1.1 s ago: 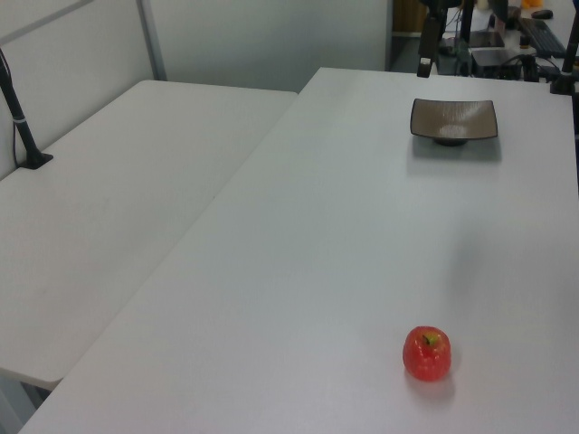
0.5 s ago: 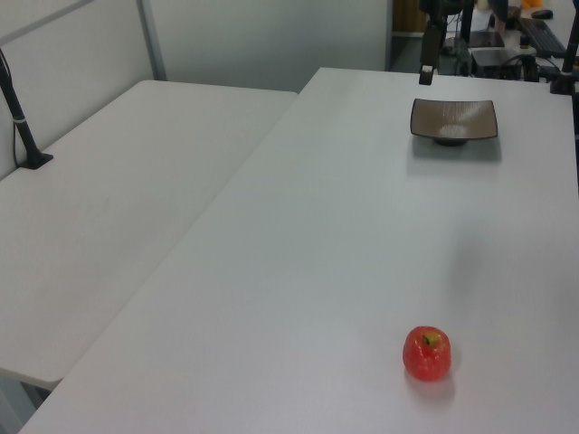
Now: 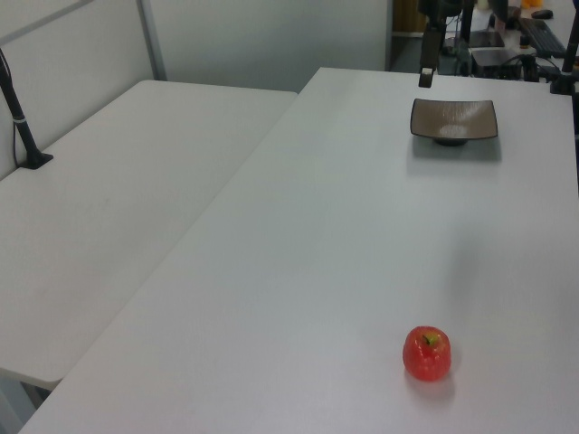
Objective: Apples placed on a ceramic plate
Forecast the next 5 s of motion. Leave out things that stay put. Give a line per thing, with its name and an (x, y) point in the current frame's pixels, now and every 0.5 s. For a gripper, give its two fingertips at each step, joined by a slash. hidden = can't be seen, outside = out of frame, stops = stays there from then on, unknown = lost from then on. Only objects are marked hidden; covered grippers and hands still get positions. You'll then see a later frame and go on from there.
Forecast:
red apple: (427, 354) (427, 354) (427, 354) (427, 354) (427, 354) (427, 354) (427, 354) (427, 354) (426, 350) (414, 302) (417, 200)
gripper: (429, 72)/(424, 88) (420, 89)/(421, 102) (410, 131)/(427, 149) (407, 210)/(436, 238) (405, 281)/(435, 319) (408, 315)/(437, 354) (412, 324)/(442, 363) (419, 338)/(443, 369) (419, 338)/(443, 369) (408, 292)/(427, 321) (418, 186)/(430, 211)

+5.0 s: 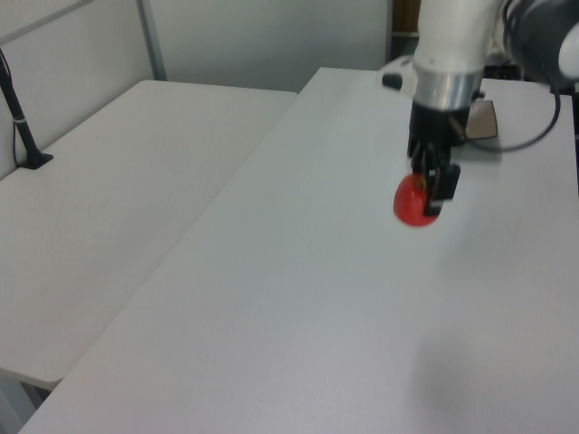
red apple: (417, 200) (435, 118) (441, 82) (439, 68) (441, 88) (445, 110) (448, 120) stops
gripper: (418, 186)/(430, 210) (436, 106)/(445, 123) (444, 75)/(451, 88) (442, 64)/(445, 76) (443, 82)/(447, 95) (447, 105)/(454, 118) (449, 112)/(456, 127) (454, 84)/(455, 102) (470, 32)/(460, 45) (462, 21)/(446, 33) (449, 38)/(439, 52)

